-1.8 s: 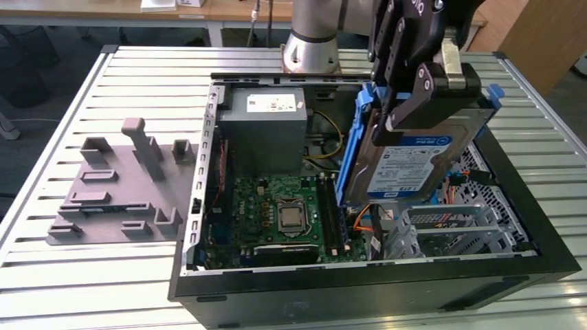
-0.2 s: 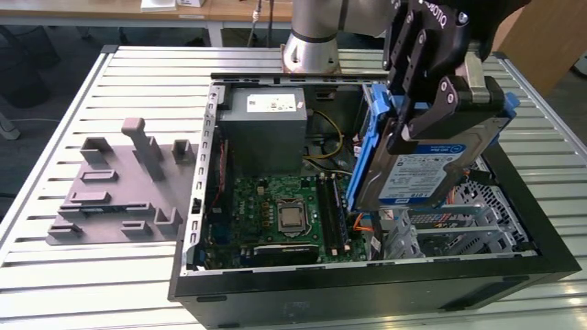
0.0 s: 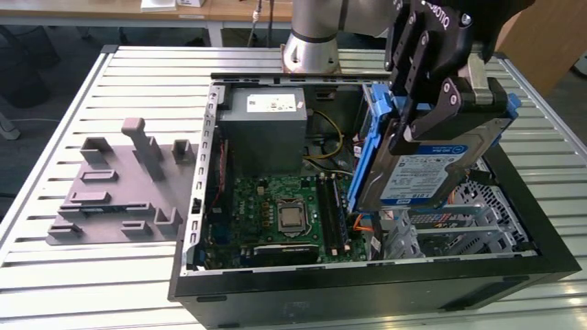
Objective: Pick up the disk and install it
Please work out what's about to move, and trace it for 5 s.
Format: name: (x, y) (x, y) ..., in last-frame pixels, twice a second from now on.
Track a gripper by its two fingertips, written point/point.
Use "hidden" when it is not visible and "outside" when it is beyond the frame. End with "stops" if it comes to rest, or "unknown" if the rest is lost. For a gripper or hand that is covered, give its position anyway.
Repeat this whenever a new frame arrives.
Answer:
hard disk in blue caddy: (425, 157) (430, 159) (435, 162) (442, 164) (448, 165) (453, 167) (458, 167) (463, 168) (469, 169) (474, 169) (479, 170)
gripper: (394, 127)/(401, 149) (398, 129)/(407, 151) (404, 132)/(413, 154) (411, 136)/(420, 158) (417, 137)/(426, 160) (422, 138)/(432, 161) (428, 139)/(438, 162) (434, 140)/(444, 162) (439, 140)/(449, 162) (443, 141)/(454, 163) (449, 141)/(460, 163)

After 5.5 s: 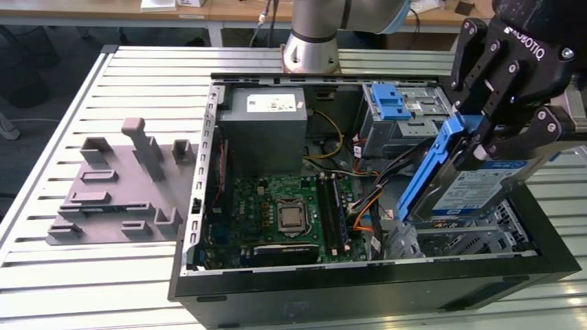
hard disk in blue caddy: (484, 171) (487, 171) (490, 172) (492, 172) (494, 173) (496, 173) (499, 174) (499, 175) (498, 177) (496, 179) (495, 180)
gripper: (454, 142)/(465, 164) (458, 143)/(469, 165) (461, 143)/(473, 165) (464, 144)/(476, 166) (467, 145)/(479, 166) (468, 145)/(480, 167) (469, 146)/(481, 168) (470, 147)/(482, 169) (470, 148)/(482, 170) stops

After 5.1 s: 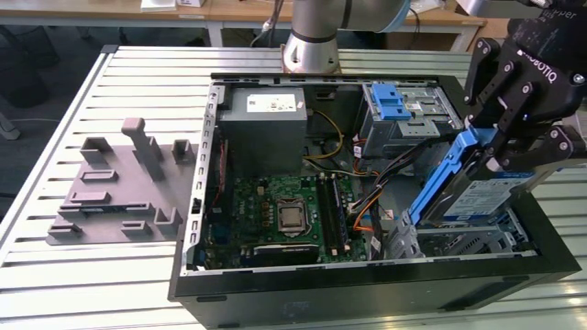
hard disk in blue caddy: (494, 181) (493, 182) (491, 184) (489, 185) (487, 187) (486, 190) (484, 192) (482, 194) (479, 196) (477, 198) (475, 200)
gripper: (467, 152)/(478, 174) (466, 154)/(477, 175) (465, 155)/(476, 177) (463, 157)/(474, 178) (462, 159)/(473, 180) (460, 161)/(471, 182) (458, 164)/(469, 185) (457, 166)/(467, 187) (455, 168)/(466, 189) (454, 170)/(464, 191) (452, 172)/(462, 193)

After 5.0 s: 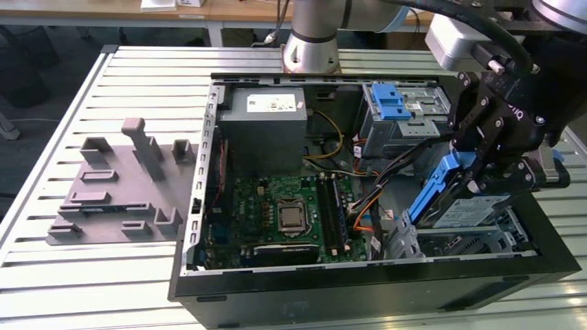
hard disk in blue caddy: (475, 200) (473, 202) (471, 204) (469, 206) (466, 208) (464, 209) (462, 211) (456, 216) (446, 225) (442, 228) (439, 231)
gripper: (452, 172)/(462, 193) (451, 174)/(460, 195) (449, 176)/(458, 197) (447, 179)/(457, 199) (446, 181)/(455, 201) (444, 183)/(453, 204) (442, 186)/(451, 206) (441, 188)/(449, 208) (439, 189)/(448, 210) stops

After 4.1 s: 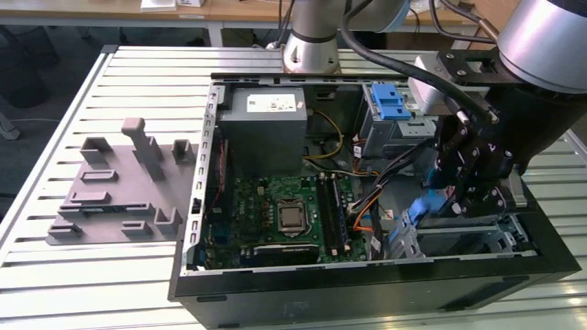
gripper: (439, 190)/(448, 211) (437, 188)/(448, 214) (438, 193)/(445, 211) (440, 202)/(441, 204) (439, 205)/(439, 205) (438, 206)/(438, 207) (438, 207)/(438, 207) (442, 207)/(442, 207) (447, 206)/(447, 207) (452, 206)/(452, 207) (459, 206)/(459, 206)

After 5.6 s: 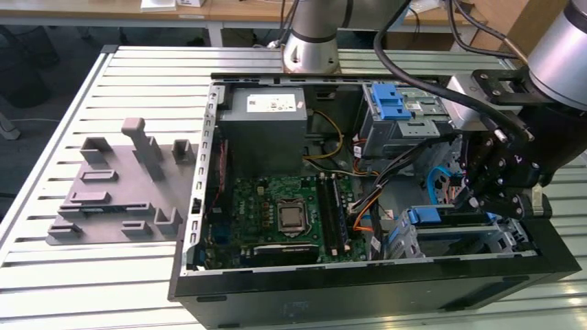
gripper: (465, 206)/(465, 206) (466, 205)/(467, 205) (469, 204)/(470, 204) (471, 202)/(471, 203) (476, 196)/(476, 196) (480, 193)/(480, 193) (485, 192)/(485, 192) (485, 191)/(485, 191) (485, 189)/(485, 189) (484, 185)/(484, 186) (482, 180)/(482, 181)

